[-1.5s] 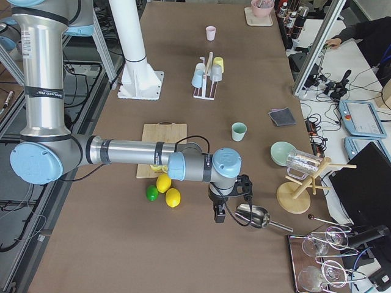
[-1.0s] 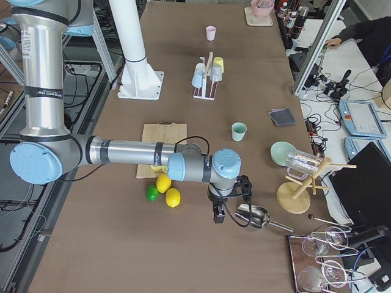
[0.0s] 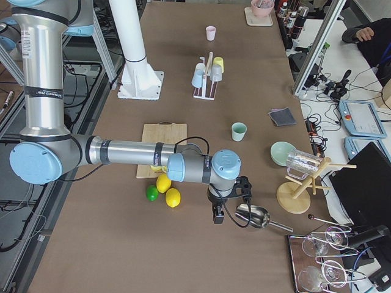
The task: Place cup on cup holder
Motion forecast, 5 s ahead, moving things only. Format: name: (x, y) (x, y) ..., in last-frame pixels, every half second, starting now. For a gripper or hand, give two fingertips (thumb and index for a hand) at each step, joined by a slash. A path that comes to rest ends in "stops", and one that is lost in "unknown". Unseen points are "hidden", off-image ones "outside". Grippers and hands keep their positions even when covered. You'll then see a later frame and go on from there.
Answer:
robot's left gripper: outside outside outside outside/(211, 3) (216, 2)/(215, 9) (222, 13)/(221, 21) (220, 17)/(218, 26) (215, 21)/(213, 29) (215, 18)/(210, 24) (215, 21)/(209, 25) (217, 24)/(210, 29)
robot's right gripper: (213, 197)/(216, 219) (214, 197)/(216, 219) (213, 197)/(216, 219) (213, 198)/(216, 219) (214, 197)/(216, 219) (219, 180)/(224, 200) (220, 153)/(227, 170) (227, 137)/(234, 152) (241, 127)/(248, 141) (256, 123)/(263, 137) (266, 115)/(273, 127)

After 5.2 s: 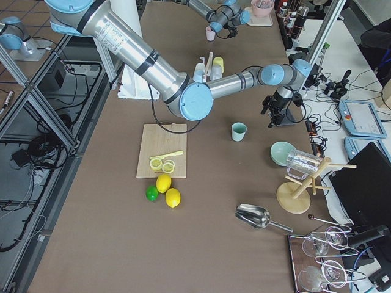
mint green cup: (239, 131) (239, 131) (239, 131) (239, 131) (239, 131) (239, 131) (239, 131) (239, 131) (242, 128) (247, 122) (259, 104)
robot's left gripper: (219, 25)/(211, 29) (219, 27)/(211, 31) (217, 30)/(210, 34) (216, 31)/(208, 35) (213, 32)/(205, 36) (213, 31)/(205, 35) (211, 29)/(205, 33) (212, 27)/(206, 30) (218, 27)/(213, 31) (218, 34)/(212, 38) (212, 37)/(205, 40)
robot's right gripper: (262, 115)/(269, 127) (253, 117)/(259, 129) (250, 121)/(257, 133) (247, 122)/(255, 134) (241, 124)/(248, 135) (237, 128)/(245, 138) (235, 129)/(243, 140) (233, 131)/(242, 141) (234, 132)/(241, 139) (242, 123)/(249, 131) (256, 107)/(263, 115)

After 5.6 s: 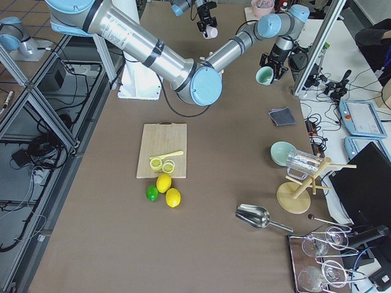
mint green cup: (265, 76) hidden hidden hidden hidden (229, 52) (225, 58) (221, 63) (224, 65) (228, 63) (229, 61)
pink cup: (210, 32) (211, 29) (210, 29) (206, 35) (202, 40) (199, 44) (201, 47) (203, 49) (203, 51) (201, 59) (200, 62)
robot's left gripper: (214, 35)/(207, 38) (216, 31)/(209, 35) (215, 30)/(208, 33) (216, 35)/(209, 39) (206, 42)/(199, 46) (204, 47)/(196, 51) (204, 51)/(197, 55) (209, 50)/(202, 55) (209, 52)/(202, 56) (210, 50)/(201, 57) (211, 45)/(203, 52)
robot's right gripper: (261, 76)/(270, 84) (260, 58)/(268, 65) (251, 46)/(259, 54) (244, 49)/(252, 57) (234, 44)/(242, 52) (227, 44)/(236, 51) (220, 54)/(229, 60) (218, 57)/(227, 64) (221, 59)/(229, 65) (226, 57)/(235, 63) (226, 58)/(234, 64)

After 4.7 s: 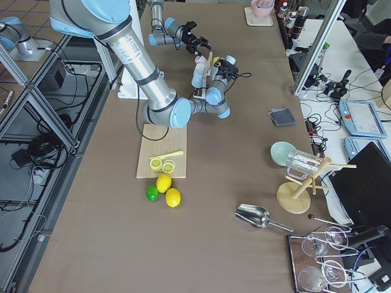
mint green cup: (229, 62) (228, 61) (227, 60) (227, 59) (224, 60) (222, 62) (220, 64) (220, 65) (219, 67) (219, 68) (217, 74)
robot's left gripper: (210, 50)/(201, 56) (212, 44)/(203, 51) (217, 39)/(210, 46) (224, 30)/(218, 36) (224, 11)/(223, 17) outside/(228, 0) outside outside outside outside/(224, 1) outside/(220, 2)
robot's right gripper: (226, 57)/(235, 63) (226, 58)/(235, 64) (227, 56)/(236, 62) (224, 53)/(232, 59) (220, 55)/(229, 62) (217, 59)/(226, 65) (217, 59)/(225, 66) (216, 60)/(225, 66) (216, 61)/(224, 67) (216, 61)/(225, 68) (218, 59)/(230, 68)

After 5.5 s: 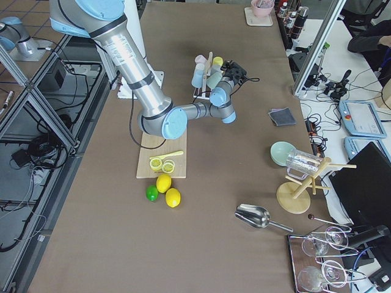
seated person's hand: outside outside outside outside outside outside (382, 25)/(380, 31) (371, 34)/(368, 40) (360, 42)/(357, 48) (361, 44)/(359, 50) (375, 40)/(373, 47)
robot's right gripper: (233, 62)/(244, 72) (255, 73)/(264, 85) (263, 82)/(271, 95) (252, 80)/(258, 93) (237, 93)/(240, 105) (225, 117)/(231, 128) (227, 148)/(234, 163) (221, 184)/(223, 205) (214, 193)/(213, 216) (216, 193)/(216, 216) (222, 188)/(224, 210)

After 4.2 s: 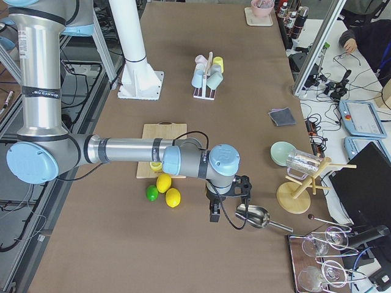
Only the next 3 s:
seated person's hand: (354, 46)/(351, 52) (368, 42)/(365, 49) (377, 40)/(374, 46) outside outside outside outside
robot's right gripper: (213, 195)/(213, 217) (222, 189)/(223, 211) stops

